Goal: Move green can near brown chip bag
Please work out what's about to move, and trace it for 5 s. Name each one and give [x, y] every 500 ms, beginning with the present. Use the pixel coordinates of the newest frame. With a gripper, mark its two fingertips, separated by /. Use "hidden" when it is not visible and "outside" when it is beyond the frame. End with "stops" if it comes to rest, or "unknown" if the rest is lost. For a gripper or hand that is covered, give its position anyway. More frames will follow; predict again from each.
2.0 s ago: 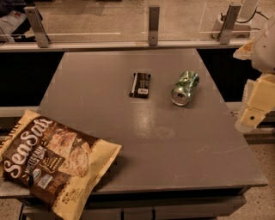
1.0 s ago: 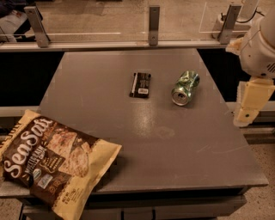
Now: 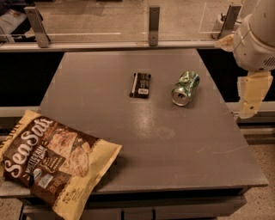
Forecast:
green can: [185, 88] [185, 88] [185, 88] [185, 88] [185, 88] [186, 88] [187, 89] [188, 88] [188, 88] [189, 86] [190, 80]
robot gripper: [215, 45]/[244, 116] [199, 51]/[238, 110] [183, 56]/[232, 105] [171, 64]/[227, 101] [166, 77]/[226, 101] [164, 90]/[219, 103] [170, 103]/[201, 109] [172, 103]/[197, 109] [173, 103]/[197, 109] [174, 99]/[196, 108] [173, 88]/[193, 104]

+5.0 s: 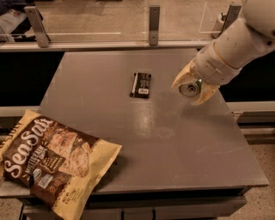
green can: [190, 80] [184, 77] [178, 79] [162, 78] [154, 79] [157, 86] [156, 101] [143, 107] [130, 114] [122, 119] [125, 118]
robot gripper: [173, 88]/[193, 104] [167, 85]/[187, 103] [161, 87]/[181, 105] [144, 88]/[167, 104] [135, 92]/[161, 107] [141, 101]/[164, 114] [141, 122]/[164, 131] [129, 131]/[153, 137] [118, 139]/[141, 143] [111, 144]/[134, 146] [114, 144]/[136, 146]

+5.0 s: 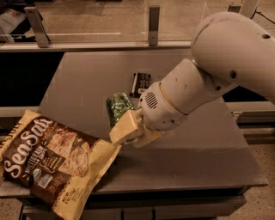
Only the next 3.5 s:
green can: [125, 118] [138, 124] [142, 128] [143, 127] [140, 131] [138, 138] [140, 143] [137, 145]
robot gripper: [114, 144]/[136, 146] [129, 150]/[151, 152] [134, 155]/[156, 155] [134, 156]/[158, 155] [132, 157]/[158, 155] [124, 156]/[165, 153] [107, 149]/[182, 147] [115, 127]/[187, 134]

